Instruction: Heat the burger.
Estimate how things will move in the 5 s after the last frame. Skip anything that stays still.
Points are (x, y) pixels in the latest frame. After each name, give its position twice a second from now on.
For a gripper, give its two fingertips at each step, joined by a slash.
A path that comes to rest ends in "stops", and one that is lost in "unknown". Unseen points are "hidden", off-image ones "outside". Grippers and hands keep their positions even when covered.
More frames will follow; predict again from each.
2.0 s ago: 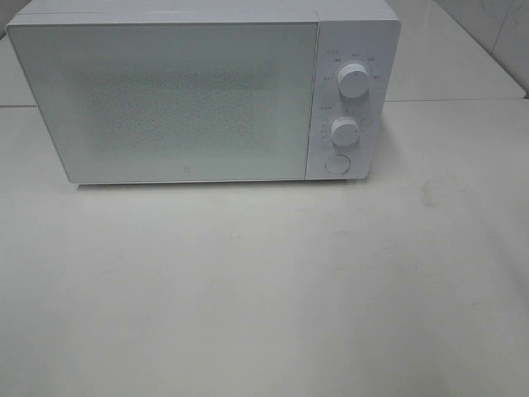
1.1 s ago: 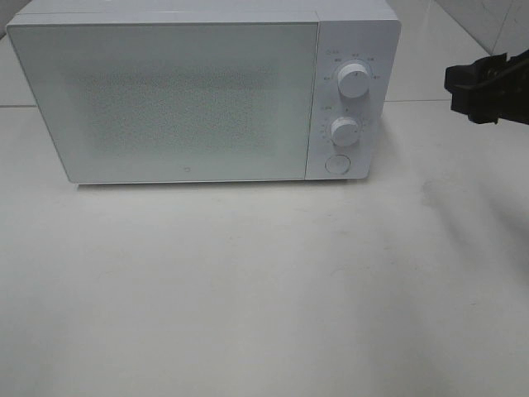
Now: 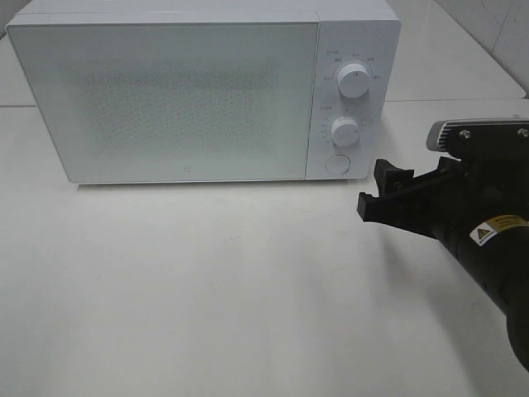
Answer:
white microwave door: (174, 102) (174, 102) (174, 102) (174, 102) (174, 102) (174, 102) (174, 102) (174, 102) (174, 102) (174, 113) (145, 153)
black robot gripper: (378, 163)/(384, 162) (386, 165)/(390, 162) (394, 166)/(396, 162) (392, 168)/(392, 163) (372, 170)/(373, 165) (353, 173)/(354, 168) (341, 169)/(342, 164) (337, 165)/(338, 160) stops

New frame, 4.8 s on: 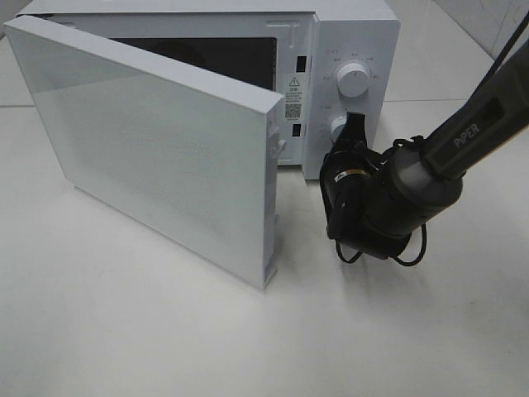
white microwave door: (157, 143) (128, 169) stops
black robot gripper: (334, 165)/(335, 160) (334, 165)/(335, 160) (336, 162)/(337, 157) (336, 178)/(338, 173) (323, 215)/(327, 210) (333, 259)/(338, 253) (354, 279)/(359, 271) (368, 256)/(365, 239) (378, 198)/(373, 174) (365, 178)/(361, 150) (342, 177)/(339, 148)

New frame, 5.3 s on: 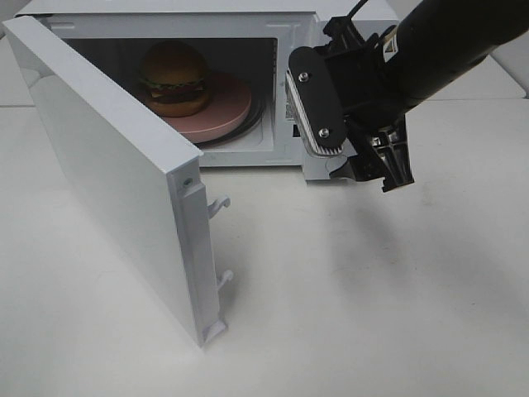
burger: (174, 79) (174, 79) (174, 79) (174, 79) (174, 79) (175, 79) (176, 80) (179, 80) (190, 80) (190, 89) (187, 100)
pink plate: (187, 106) (187, 106) (187, 106) (187, 106) (187, 106) (187, 106) (188, 107) (190, 107) (197, 108) (198, 116) (196, 127)
black robot gripper: (331, 175)/(329, 145) (291, 161)/(289, 133) (260, 157)/(258, 129) (237, 157)/(235, 128) (226, 152)/(224, 125) (219, 146)/(217, 123) (215, 142)/(213, 127) (214, 138)/(213, 129) (225, 136)/(224, 128) (230, 140)/(229, 133) (236, 148)/(236, 141)

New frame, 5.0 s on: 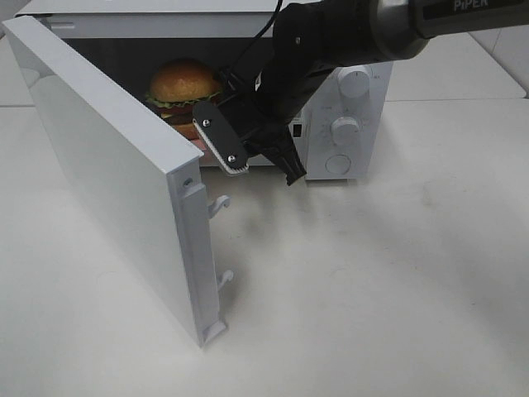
burger: (187, 100) (188, 112) (193, 111) (209, 105) (228, 109) (258, 106) (305, 106) (379, 127) (442, 123) (499, 119) (527, 117)
pink plate: (196, 127) (198, 137) (207, 140) (225, 139) (247, 148) (280, 152) (330, 158) (414, 185) (476, 183) (519, 176) (527, 177)
black robot gripper: (236, 148)/(236, 141) (244, 156)/(244, 149) (259, 160)/(258, 152) (281, 164)/(279, 156) (306, 181)/(301, 174) (339, 198)/(329, 190) (392, 217)/(382, 204) (460, 256)/(450, 239) outside outside outside

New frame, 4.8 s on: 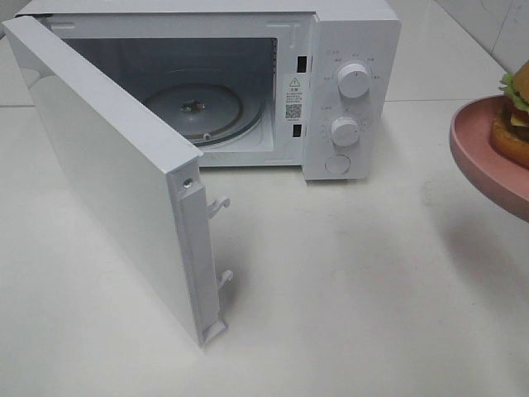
pink plate: (527, 168) (527, 190) hidden hidden hidden hidden (527, 287) stops
black robot gripper: outside outside outside (527, 318)/(527, 304) (526, 323)/(524, 309) (522, 329)/(519, 316) (517, 331)/(515, 318) (509, 319)/(520, 303) (508, 316)/(521, 292) (527, 318)/(527, 291) outside

